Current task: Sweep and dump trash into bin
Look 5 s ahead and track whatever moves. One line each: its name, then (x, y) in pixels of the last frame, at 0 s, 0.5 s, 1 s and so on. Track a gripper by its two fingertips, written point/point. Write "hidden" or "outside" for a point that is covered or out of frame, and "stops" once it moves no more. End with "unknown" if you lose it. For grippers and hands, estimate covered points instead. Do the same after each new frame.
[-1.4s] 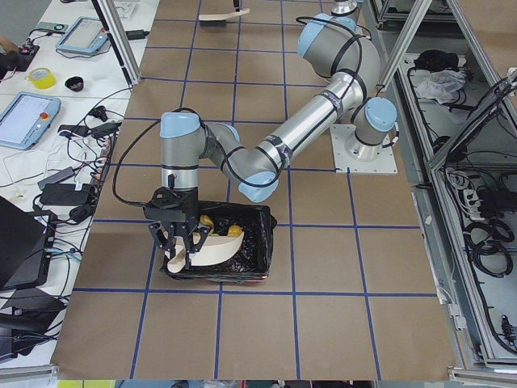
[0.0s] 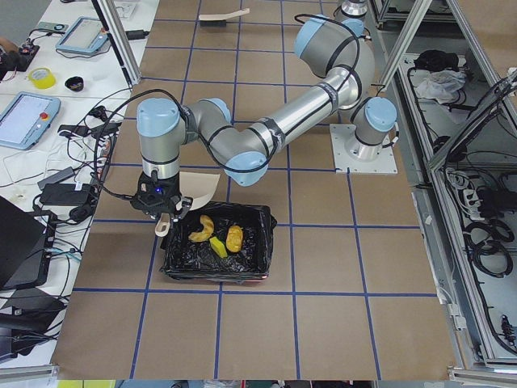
beige dustpan: (187, 195) (181, 166) (187, 146) (190, 139) (192, 135) (195, 133) (197, 132) (199, 131) stops
robot's left gripper: (172, 227)/(160, 225) (167, 195)/(156, 194) (174, 171)/(164, 170) (187, 164)/(178, 164) (187, 158)/(178, 157) (194, 155)/(185, 155) (195, 153)/(187, 152) (198, 150)/(190, 149) (200, 151)/(192, 150) (201, 150)/(190, 149) (202, 148)/(184, 146)

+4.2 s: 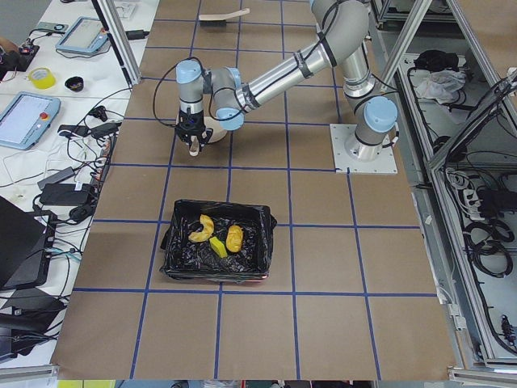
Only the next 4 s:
robot's left gripper: (200, 151)/(192, 150) (203, 150)/(188, 148) (200, 146)/(178, 143) (189, 143)/(164, 139) (189, 145)/(167, 135) (203, 129)/(186, 116) (206, 111)/(195, 94) (212, 86)/(207, 72) (226, 67)/(225, 53)

